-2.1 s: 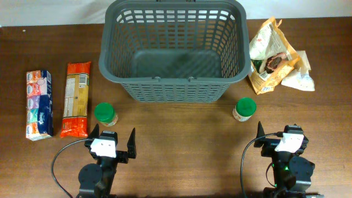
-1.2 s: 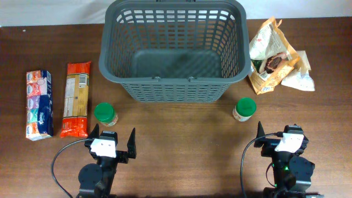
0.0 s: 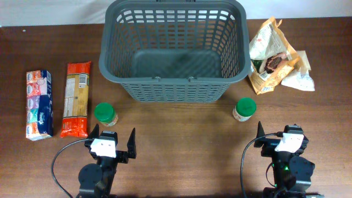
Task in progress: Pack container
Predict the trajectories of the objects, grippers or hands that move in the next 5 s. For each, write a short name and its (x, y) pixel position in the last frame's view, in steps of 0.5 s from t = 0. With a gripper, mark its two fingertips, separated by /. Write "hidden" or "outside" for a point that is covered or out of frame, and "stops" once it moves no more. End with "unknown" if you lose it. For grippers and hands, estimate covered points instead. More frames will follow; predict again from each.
robot's left gripper: (104, 126)/(133, 129) (107, 126)/(135, 130) (107, 126)/(138, 138) (101, 119)/(136, 138) (92, 98)/(128, 108) (84, 90)/(121, 93) (56, 93)/(102, 100) (56, 96)/(102, 101) (58, 103)/(103, 108) stops
robot's right gripper: (262, 123)/(292, 125) (262, 123)/(292, 125) (267, 119)/(300, 119) (261, 131)/(293, 129) (283, 103)/(320, 105) (284, 87)/(321, 92) (283, 80)/(319, 88) (285, 86)/(322, 95) (290, 108)/(329, 114) (284, 86)/(321, 94) (270, 66)/(302, 68)

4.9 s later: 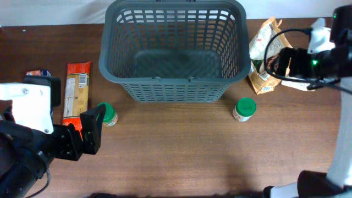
robot's left gripper: (58, 104)/(103, 109) (61, 104)/(105, 109) (61, 104)/(105, 109) (61, 104)/(105, 109) (62, 104)/(105, 108) (70, 92)/(111, 95) (71, 89)/(112, 91) (69, 89)/(110, 91) (67, 89)/(108, 91) stops
robot's right gripper: (272, 67)/(305, 72) (284, 72)/(316, 76) (278, 70)/(308, 72) (285, 50)/(315, 52) (294, 30)/(326, 33) (292, 19)/(321, 21) (290, 27)/(318, 26) (270, 39)/(295, 35) (268, 48)/(291, 44) (261, 50)/(284, 45) (259, 56)/(281, 51)

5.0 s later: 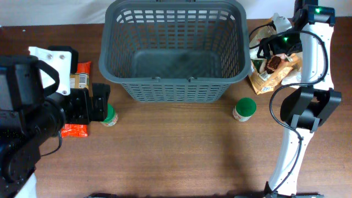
orange and white food bag: (272, 57) (270, 62) (269, 63) (269, 62) (268, 55) (284, 28) (281, 12) (255, 11) (213, 24) (206, 36) (205, 44)
robot's right gripper: (259, 55)/(281, 51) (255, 68)/(276, 65) (254, 72)/(275, 69) (265, 69)/(268, 68) (263, 65)/(265, 65) (285, 26)/(287, 26) (286, 2)/(289, 2) outside (212, 23)/(215, 21) (211, 43)/(215, 41) (209, 54)/(212, 53)

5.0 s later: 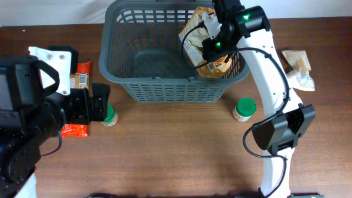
orange and white food bag: (205, 44) (206, 53) (209, 59) stops
small beige pouch: (298, 71) (298, 71) (298, 71) (298, 71) (298, 71) (298, 71) (298, 71) (298, 71) (298, 72) (297, 77) (296, 80)
robot's left gripper: (66, 89)/(107, 91) (64, 89)/(106, 90) (64, 89)/(106, 90) (63, 89)/(105, 90) (60, 89)/(103, 90) stops
robot's right gripper: (209, 54)/(212, 53) (203, 63)/(216, 58) (194, 61)/(217, 50) (222, 1)/outside (329, 12)/outside (310, 39)/(342, 47) (303, 57)/(333, 57) (294, 68)/(320, 67) (289, 77)/(313, 76) (292, 81)/(303, 80) (293, 80)/(293, 80)

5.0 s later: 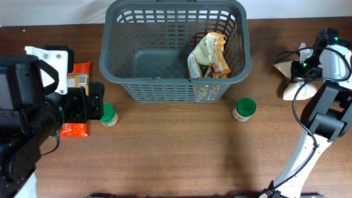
small beige pouch: (296, 80) (319, 32) (301, 10) (225, 20) (210, 35) (197, 49) (173, 60) (154, 68) stops
robot's left gripper: (59, 89)/(102, 90) (59, 89)/(102, 90) (58, 89)/(101, 89) (48, 89)/(93, 88) stops
robot's right gripper: (293, 80)/(293, 80) (319, 24)/(319, 24) outside (218, 9)/(218, 9) (210, 33)/(210, 33) (202, 46)/(202, 46) (192, 53)/(210, 43) (245, 14)/(284, 6) (293, 23)/(338, 25) (296, 71)/(333, 83) (264, 82)/(291, 96)

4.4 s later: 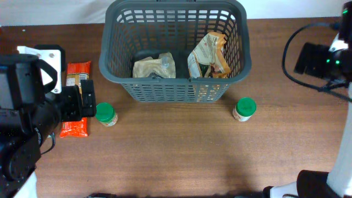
robot's right gripper: (301, 64)/(341, 75) (267, 78)/(295, 92) (258, 94)/(283, 109) (255, 93)/(277, 111) (250, 90)/(265, 113) (250, 102)/(258, 127) (252, 97)/(258, 123) (253, 95)/(259, 121) (245, 98)/(252, 122) (244, 100)/(250, 124) (241, 98)/(248, 122)

